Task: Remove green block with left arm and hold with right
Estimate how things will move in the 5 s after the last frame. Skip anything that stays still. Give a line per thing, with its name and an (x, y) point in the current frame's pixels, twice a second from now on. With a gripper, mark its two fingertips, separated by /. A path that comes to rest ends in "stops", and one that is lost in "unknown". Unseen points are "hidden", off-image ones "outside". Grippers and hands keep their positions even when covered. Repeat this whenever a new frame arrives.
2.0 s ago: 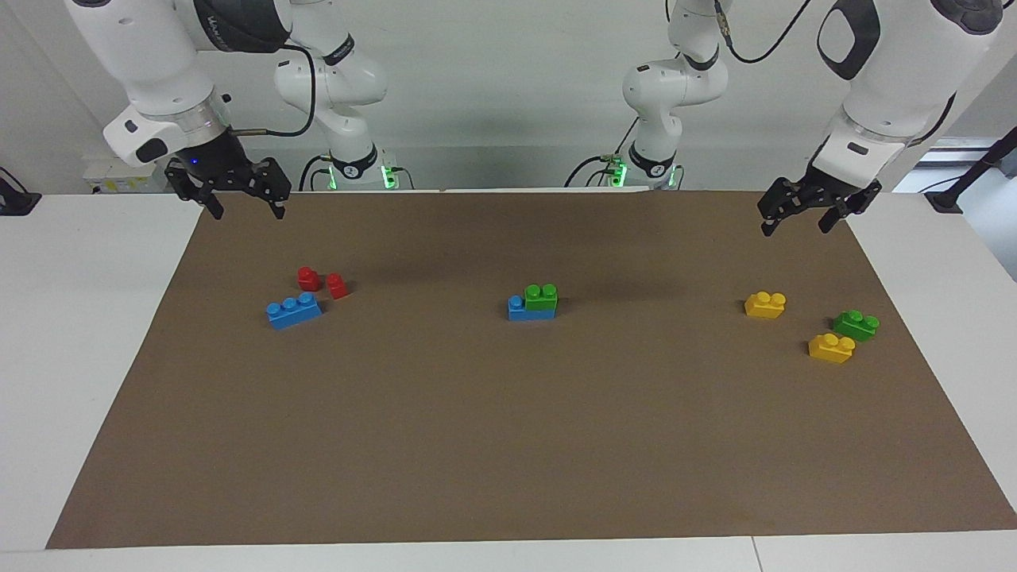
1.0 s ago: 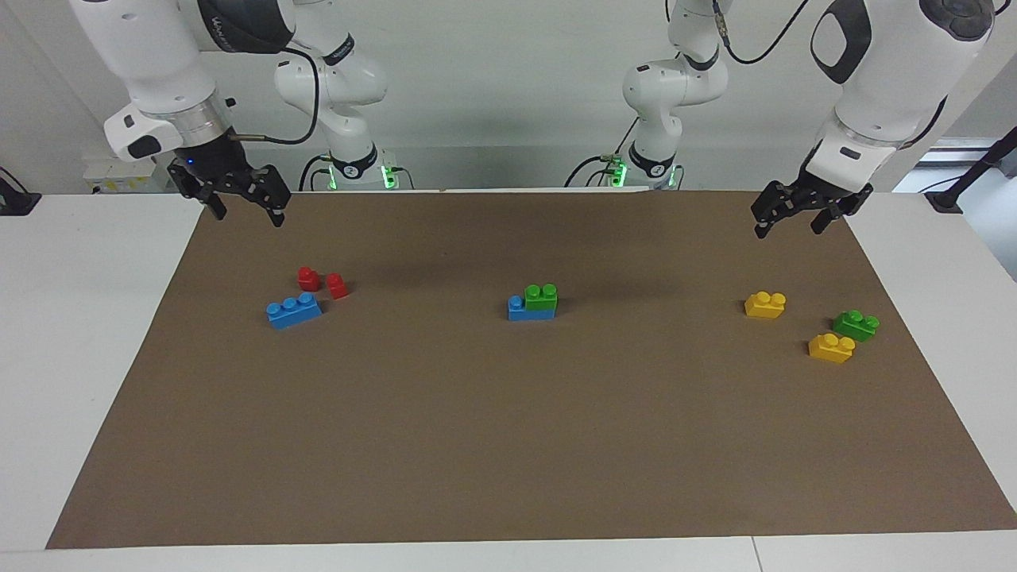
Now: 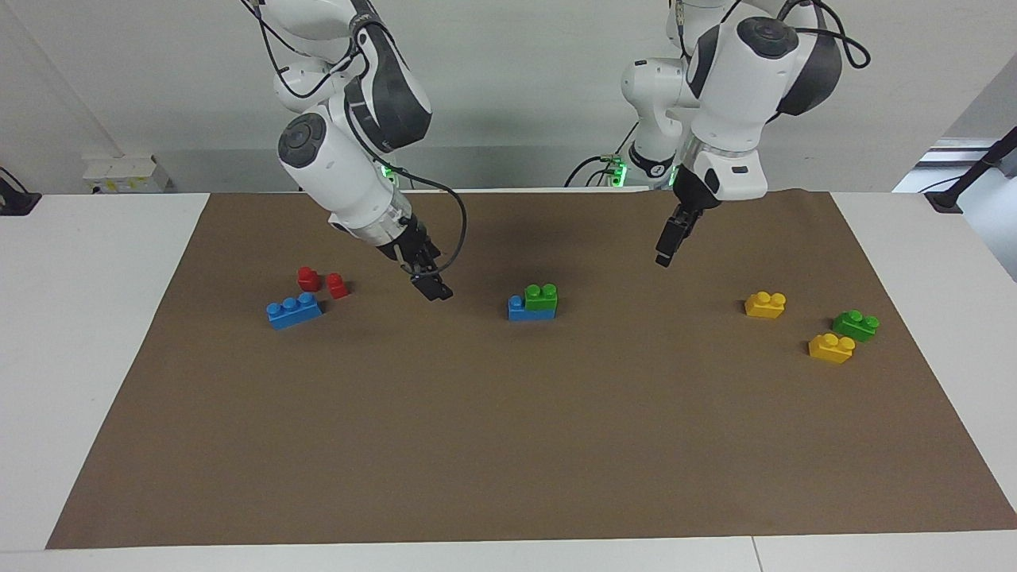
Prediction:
green block: (540, 297) (540, 297) (540, 297) (541, 297) (542, 297) (539, 299) (539, 300) (538, 300) (537, 300) (543, 298) (580, 297)
robot's left gripper: (664, 263)/(682, 234) (614, 270)/(613, 236) (583, 292)/(573, 256) (566, 303)/(554, 268) (562, 307)/(548, 273) (556, 313)/(542, 280) (557, 313)/(544, 281) (555, 312)/(544, 285) (550, 308)/(545, 295) (553, 306)/(548, 294) (588, 300)/(582, 288)
robot's right gripper: (437, 258)/(448, 295) (480, 268)/(484, 303) (496, 273)/(500, 306) (504, 289)/(507, 322) (508, 295)/(510, 326) (514, 296)/(517, 327) (515, 307)/(517, 321) stops

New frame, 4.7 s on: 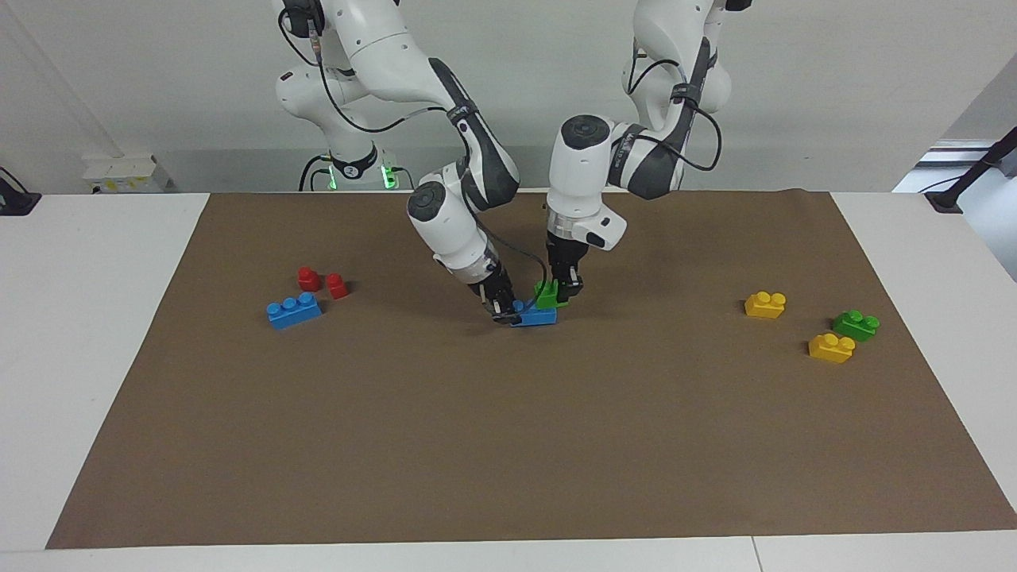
green block: (550, 296) (604, 298) (660, 308) (695, 325) (729, 342) (761, 359) (766, 368) stops
long blue block: (534, 313) (516, 320) (437, 335) (402, 339) (369, 342) (340, 345) stops
robot's left gripper: (561, 302)/(556, 290) (615, 304)/(609, 292) (691, 319)/(688, 306) (757, 327)/(755, 314) (771, 353)/(771, 341) (781, 371)/(781, 358) (782, 379)/(782, 367) (787, 390)/(791, 356) (796, 365)/(812, 335) (783, 310)/(819, 290) (774, 248)/(820, 235)
robot's right gripper: (517, 310)/(518, 322) (503, 317)/(504, 330) (393, 336)/(393, 351) (330, 337)/(329, 351) (321, 341)/(319, 355) (326, 341)/(324, 357) (307, 311)/(313, 347) (274, 263)/(304, 287) (255, 229)/(307, 235) (248, 237)/(303, 238) (248, 242)/(303, 243)

